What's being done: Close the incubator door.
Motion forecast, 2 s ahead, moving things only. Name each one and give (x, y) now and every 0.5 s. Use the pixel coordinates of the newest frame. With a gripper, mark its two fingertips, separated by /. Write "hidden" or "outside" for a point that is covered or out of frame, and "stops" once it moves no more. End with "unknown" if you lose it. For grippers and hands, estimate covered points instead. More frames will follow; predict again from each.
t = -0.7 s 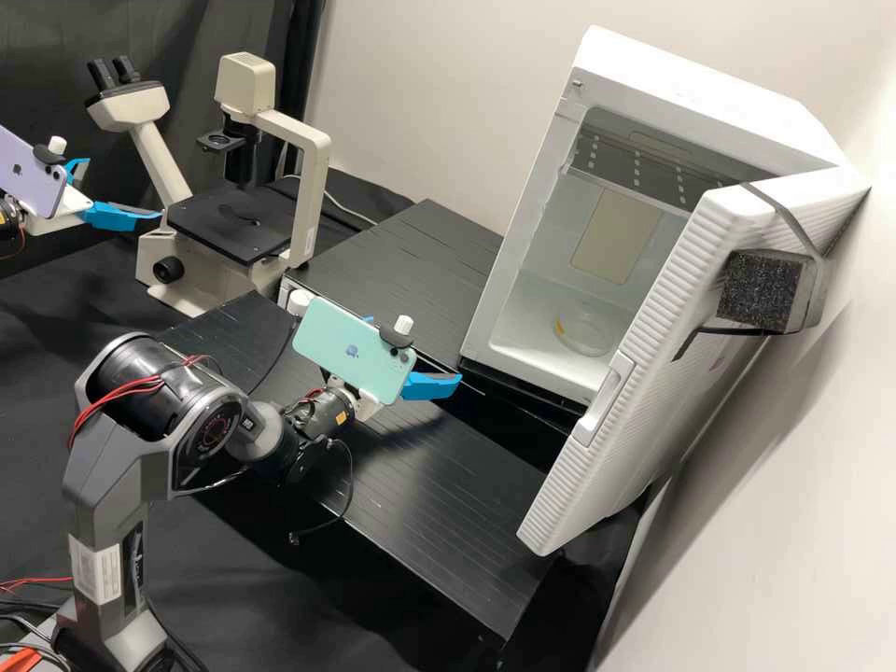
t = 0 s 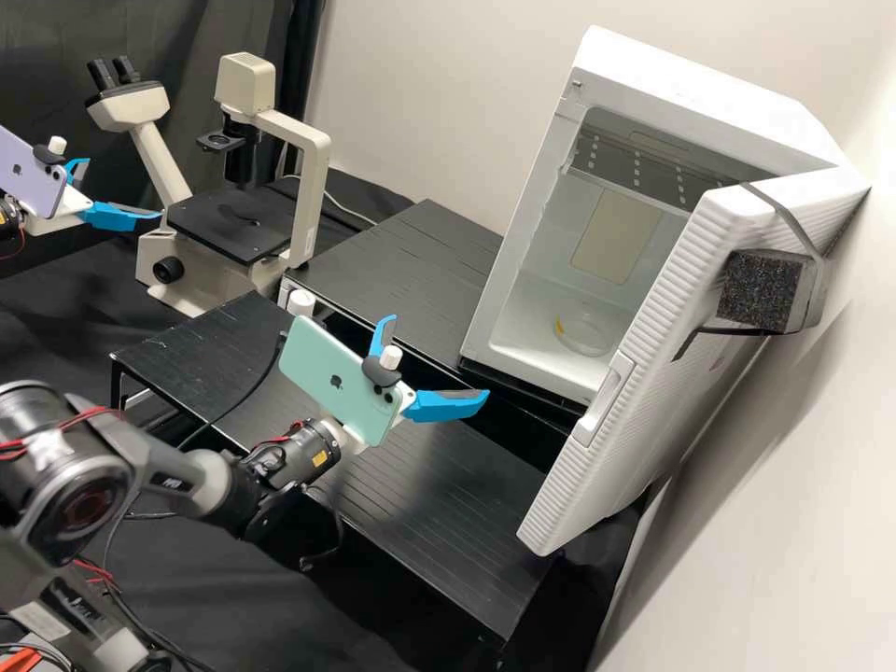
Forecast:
right gripper: (395, 315)/(489, 392) (455, 335)/(543, 449) (507, 394)/(583, 517) (531, 405)/(601, 535) (535, 388)/(603, 522)

